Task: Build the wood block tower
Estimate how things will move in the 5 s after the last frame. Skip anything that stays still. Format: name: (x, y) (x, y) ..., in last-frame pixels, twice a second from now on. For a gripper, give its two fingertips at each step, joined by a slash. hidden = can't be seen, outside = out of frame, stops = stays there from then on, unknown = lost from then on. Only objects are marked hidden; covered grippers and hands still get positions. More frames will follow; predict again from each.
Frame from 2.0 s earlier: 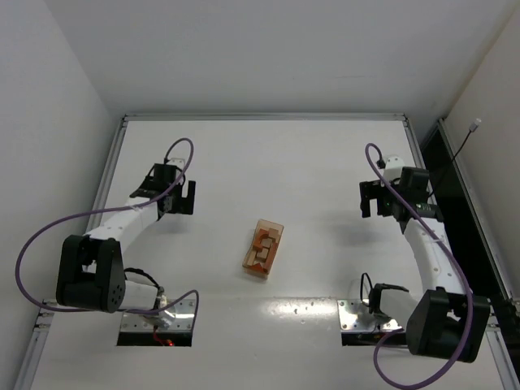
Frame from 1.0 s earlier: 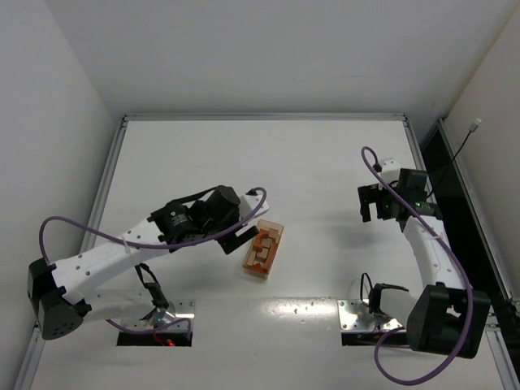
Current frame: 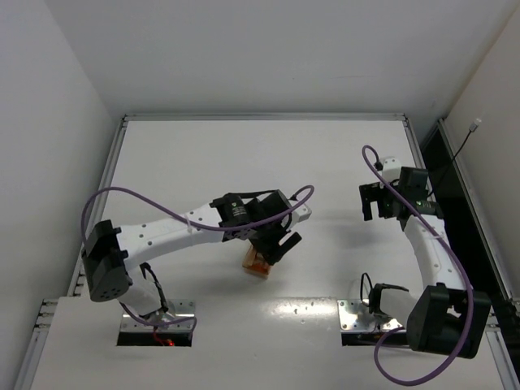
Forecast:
clear amber plastic box: (263, 248) (263, 248) (263, 248) (263, 248) (269, 244) (275, 232) (283, 202) (278, 198) (275, 205) (288, 215) (282, 211)
red-brown arch block: hidden (260, 240) (260, 240) (260, 240) hidden hidden (279, 193) (274, 188) (258, 184) stops
red-brown triangular block: (257, 267) (257, 267) (257, 267) (257, 267) (259, 258) (263, 244) (275, 221) (276, 215) (274, 221) (280, 233) (247, 245)
red-brown wooden plank: (270, 255) (270, 255) (270, 255) (270, 255) hidden hidden (284, 205) (280, 204) (279, 210) (287, 221) (259, 224)
robot's left gripper: (265, 242)/(279, 260) (274, 253)/(281, 262) (273, 258)/(280, 265) (272, 263)/(276, 268) (270, 267)/(270, 267) (277, 237)/(277, 237) (278, 210)/(278, 210) (275, 198)/(275, 198) (274, 205)/(274, 205) (284, 216)/(284, 216) (283, 215)/(283, 215)

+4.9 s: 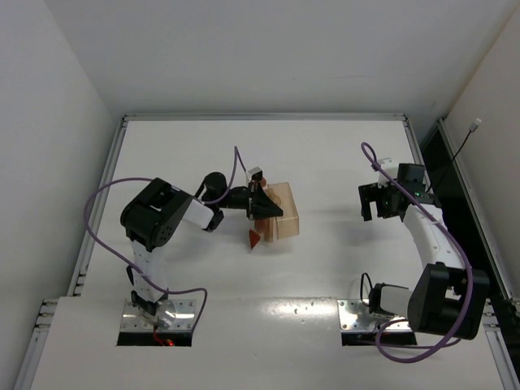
clear amber plastic box: (282, 211) (283, 210) (286, 210) (273, 181) (235, 146) (208, 155) (229, 165) (253, 195) (254, 211) (202, 184) (157, 160)
red-brown arch block: (257, 184) (257, 184) (257, 184) (257, 184) (257, 184) (257, 184) (257, 184) (269, 209) (277, 231) stops
red-brown triangular block: (254, 239) (193, 288) stops
red-brown wooden plank: (261, 221) (243, 250) (242, 250) (242, 250) (242, 250) (242, 250) (242, 250) (242, 250) (241, 256) stops
light wooden plank: (270, 227) (281, 250) (281, 250) (281, 250) (281, 250) (281, 250) (281, 250) (281, 250) (283, 260) stops
small wooden cube: hidden (230, 186) hidden (230, 186) (230, 186) (230, 186) (230, 186) (245, 213) (252, 236) stops
small wooden cube: hidden (258, 223) (258, 223) (258, 223) (258, 223) (258, 223) (258, 223) (258, 224) (262, 234) stops
small wooden cube: (275, 199) (275, 200) (278, 219) (279, 228) (279, 228) (279, 228) (279, 228) (279, 228) (282, 238) stops
robot's left gripper: (282, 213)/(282, 213) (283, 215)/(283, 215) (281, 210)/(281, 210) (274, 185)/(274, 185) (236, 158)/(236, 158) (204, 172)/(204, 172) (228, 179)/(228, 179) (245, 201)/(245, 201) (247, 225)/(247, 225) (196, 161)/(196, 161) (168, 168)/(168, 168)
robot's right gripper: (363, 213)/(387, 208) (363, 213)/(388, 208) (363, 213)/(388, 208) (363, 213)/(388, 208) (363, 213)/(387, 207) (363, 211)/(387, 206) (364, 211)/(388, 206) (364, 211)/(388, 206) (364, 211)/(388, 205) (364, 203)/(388, 198) (360, 199)/(383, 194)

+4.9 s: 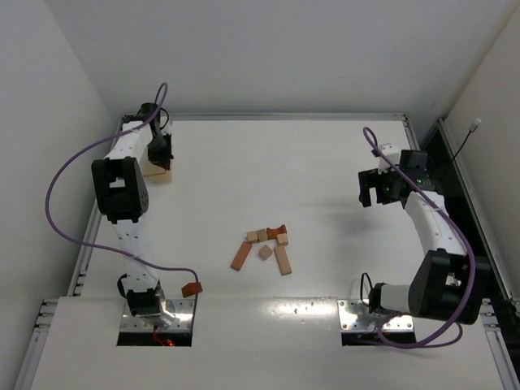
robot's left gripper: (170, 169)/(170, 169) (161, 175)/(170, 175) (162, 149)/(185, 151) (190, 178)/(211, 190) (231, 219)/(241, 236) (246, 220)/(252, 231) (255, 227)/(259, 239) (256, 230)/(260, 242) (258, 234)/(261, 245) (259, 237)/(261, 242) (259, 233)/(260, 238)
robot's right gripper: (361, 199)/(384, 193) (358, 198)/(381, 192) (356, 199)/(379, 191) (330, 219)/(343, 199) (334, 222)/(348, 203) (350, 219)/(369, 205) (359, 216)/(380, 204) (362, 217)/(384, 206) stops

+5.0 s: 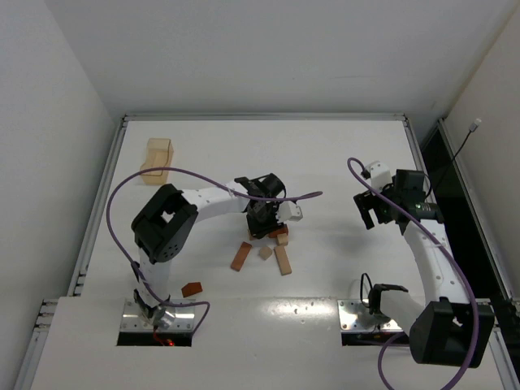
small wooden cube: (253, 234) (252, 213) (260, 212) (262, 214) (262, 214) hidden hidden hidden hidden (253, 211) (253, 211)
robot's left gripper: (259, 231)/(261, 237) (258, 210)/(260, 215) (267, 210)/(268, 215) (269, 213)/(269, 218) (269, 214)/(269, 224) (267, 213)/(268, 223) (262, 214)/(262, 219) (257, 215)/(258, 221) (253, 212)/(255, 222) (226, 194)/(231, 203) (233, 241)/(239, 247)

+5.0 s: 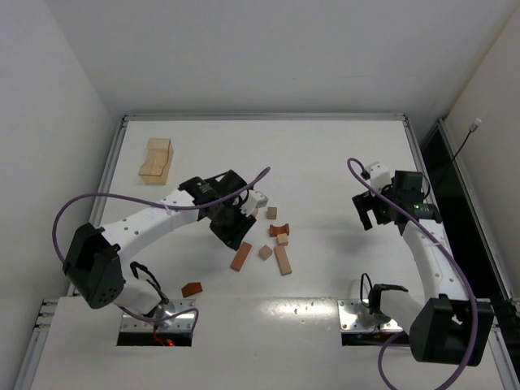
red-brown wooden plank: (241, 256) (241, 256) (241, 256) (241, 256) (240, 255) (240, 255) (237, 243) hidden hidden hidden (262, 210)
robot's left gripper: (231, 242)/(238, 249) (236, 241)/(237, 242) (233, 246)/(243, 252) (235, 249)/(247, 256) (236, 256)/(247, 262) (238, 256)/(243, 260) (235, 244)/(239, 249) (256, 202)/(256, 208) (254, 210)/(252, 216) (261, 209)/(260, 215) (263, 208)/(262, 213)

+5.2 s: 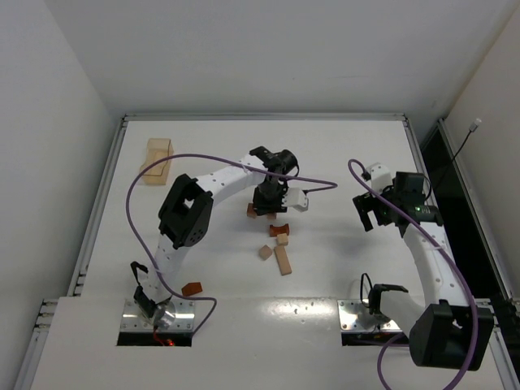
robot's left gripper: (262, 210)/(261, 215) (260, 209)/(260, 214) (260, 209)/(259, 214) (260, 207)/(259, 216) (266, 191)/(268, 204) (240, 239)/(246, 248) (252, 246)/(261, 254) (258, 248)/(269, 257) (265, 250)/(268, 253) (267, 207)/(269, 213) (248, 206)/(248, 211)
robot's right gripper: (362, 219)/(385, 207) (362, 219)/(385, 207) (362, 218)/(385, 206) (362, 218)/(385, 206) (361, 218)/(386, 206) (363, 217)/(388, 206) (366, 217)/(393, 207) (368, 216)/(396, 206) (368, 216)/(396, 206) (364, 217)/(391, 206) (361, 216)/(387, 204)

